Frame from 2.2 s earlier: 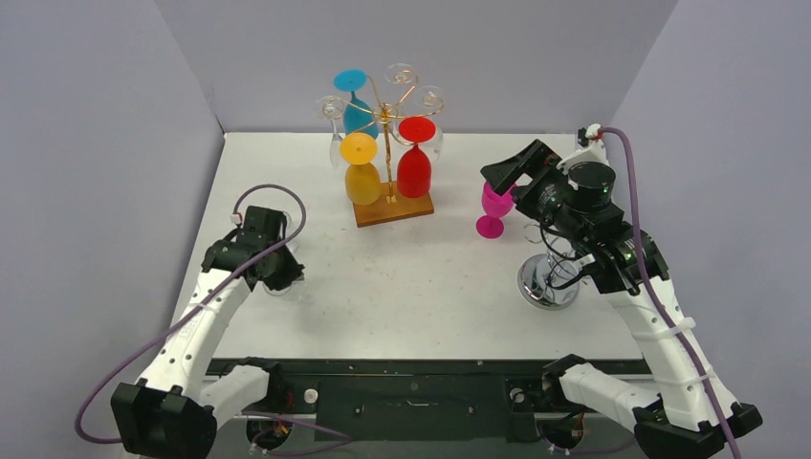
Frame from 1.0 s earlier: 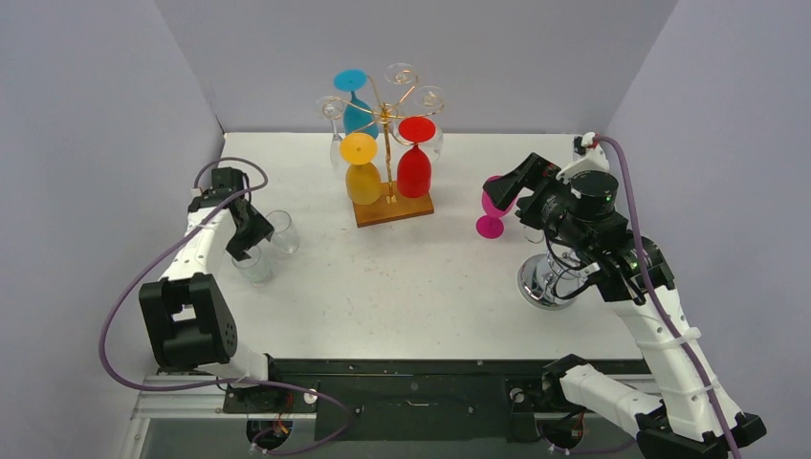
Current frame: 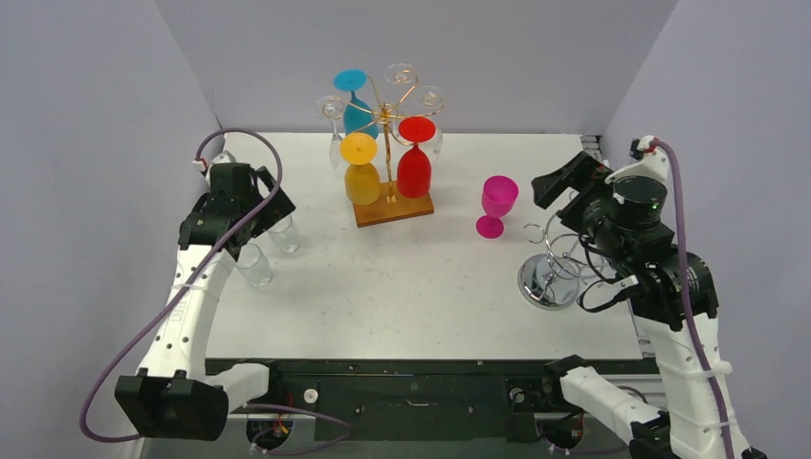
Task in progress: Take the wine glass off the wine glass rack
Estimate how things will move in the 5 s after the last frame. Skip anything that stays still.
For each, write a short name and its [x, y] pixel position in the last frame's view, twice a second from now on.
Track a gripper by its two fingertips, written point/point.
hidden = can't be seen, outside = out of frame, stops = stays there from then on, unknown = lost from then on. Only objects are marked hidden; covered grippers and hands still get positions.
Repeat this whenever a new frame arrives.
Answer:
robot's left gripper: [255, 229]/[288, 206] [313, 212]/[352, 207] [385, 240]/[420, 257] [402, 254]/[434, 274] [402, 261]/[433, 281] stops
robot's right gripper: [537, 180]/[568, 199] [609, 185]/[637, 217] [632, 225]/[656, 263] [634, 234]/[650, 272] [656, 242]/[666, 279] [647, 239]/[651, 268] [647, 241]/[648, 253] [643, 243]/[644, 253] [649, 245]/[649, 246] [654, 246]/[654, 246] [659, 246]/[659, 246]

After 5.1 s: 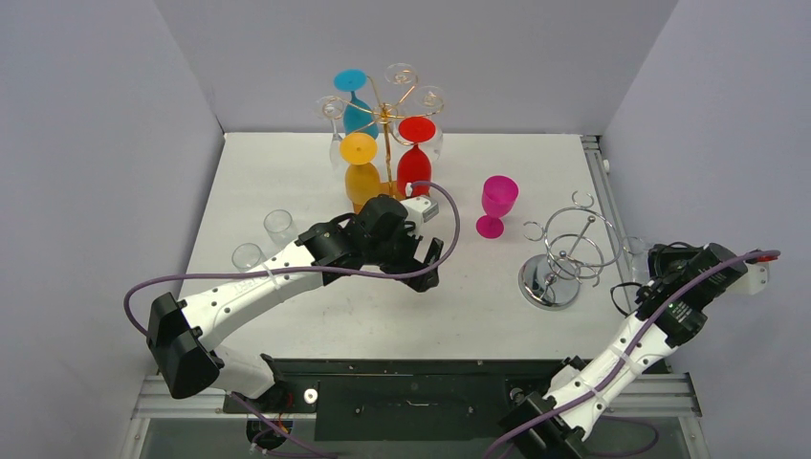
clear patterned glass: [632, 264] [636, 262] [641, 259] [641, 227] [624, 171] [570, 119] [514, 99] [479, 96] [465, 94] [456, 93] [448, 98]
robot's left gripper: [408, 263]/[438, 282] [408, 263]/[437, 282] [407, 263]/[437, 281] [407, 258]/[438, 275] [422, 215]/[455, 225] [443, 167]/[470, 164] [447, 137]/[461, 133] [447, 124]/[455, 123] [440, 112]/[441, 114] [437, 110]/[431, 114] [433, 112]/[431, 114]
robot's right gripper: [659, 246]/[659, 247] [664, 246]/[664, 246] [672, 239]/[672, 239] [675, 214]/[675, 214] [641, 143]/[641, 143] [596, 90]/[596, 90] [536, 74]/[536, 74] [503, 73]/[503, 74] [492, 75]/[492, 75] [488, 74]/[488, 74] [485, 82]/[485, 82]

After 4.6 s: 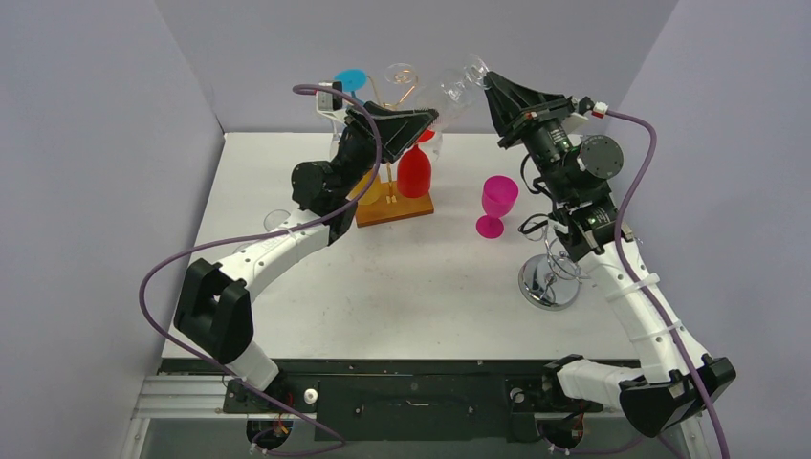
clear patterned glass: [454, 93] [447, 100] [423, 127] [349, 194] [311, 239] [294, 262] stops
robot's left gripper: [436, 111]/[431, 113] [433, 114]/[432, 115] [415, 136]/[415, 136] [351, 199]/[352, 199] [316, 246]/[317, 246] [308, 260]/[309, 260] [307, 262]/[307, 262] [301, 263]/[308, 260] [293, 247]/[311, 240] [289, 233]/[314, 223] [299, 223]/[331, 214]
robot's right gripper: [488, 74]/[488, 75] [484, 85]/[484, 85] [484, 90]/[476, 114] [486, 127]/[500, 148] [489, 148]/[511, 165] [498, 158]/[522, 175] [497, 160]/[522, 176] [496, 163]/[521, 178] [497, 167]/[523, 182] [476, 165]/[501, 177] [433, 135]/[443, 144]

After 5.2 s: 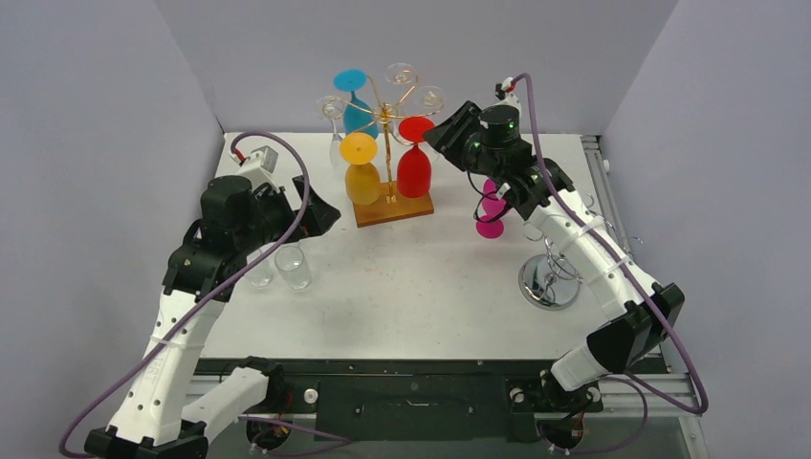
red wine glass: [414, 158] [414, 158] [416, 158] [422, 156] [419, 157] [415, 159] [411, 160] [408, 156] [407, 152] [420, 145] [435, 144]
robot's right gripper: [426, 134]/[435, 141] [429, 123]/[435, 130] [432, 122]/[437, 129] [428, 125]/[428, 125] [425, 127]/[425, 127] [424, 129]/[424, 129] [421, 130]/[421, 130] [418, 128]/[418, 128] [419, 120]/[419, 120] [432, 121]/[432, 121] [445, 114]/[445, 114]

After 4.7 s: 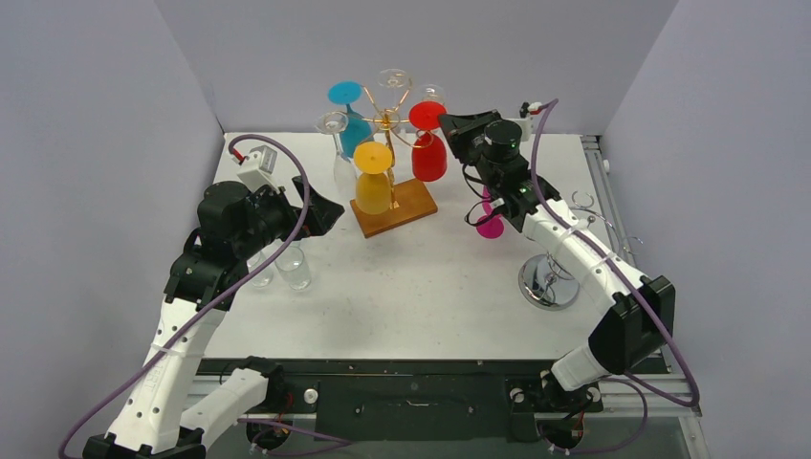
red wine glass: [428, 142] [441, 146] [459, 153] [467, 155] [458, 148] [441, 136] [421, 135] [380, 129] [252, 95] [217, 134] [221, 190]
robot's left gripper: [310, 211]/[342, 207] [311, 211]/[342, 207] [323, 211]/[351, 207] [371, 217]/[393, 222] [408, 186]/[425, 199] [395, 158]/[401, 171] [397, 158]/[391, 171] [377, 161]/[377, 161] [267, 107]/[267, 107] [230, 134]/[230, 134] [234, 181]/[234, 181]
robot's right gripper: [440, 116]/[440, 116] [451, 115]/[451, 115] [474, 130]/[474, 130] [511, 140]/[511, 140] [482, 127]/[482, 127] [489, 116]/[489, 116] [472, 110]/[472, 110] [468, 106]/[459, 116] [478, 100]/[480, 123] [465, 132]/[482, 149] [466, 145]/[485, 159]

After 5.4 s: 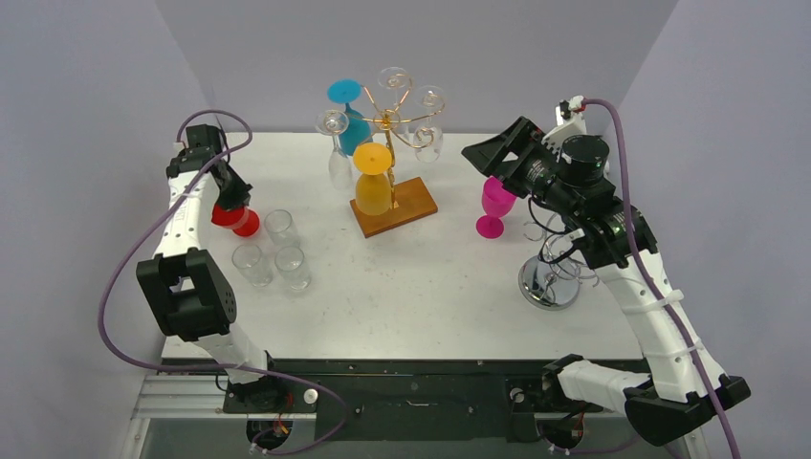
robot's left gripper: [246, 205]/[246, 205] [248, 210]/[249, 210] [244, 214]/[254, 207] [238, 209]/[256, 195] [223, 197]/[253, 176] [245, 184]/[281, 166] [261, 192]/[296, 178] stops
robot's right gripper: [467, 150]/[486, 164] [465, 156]/[485, 170] [465, 155]/[484, 170] [454, 155]/[474, 170] [422, 156]/[437, 168] [392, 156]/[400, 165] [389, 155]/[396, 164] [382, 157]/[388, 164] [382, 159]/[384, 163] [381, 159]/[381, 159] [381, 154]/[381, 154]

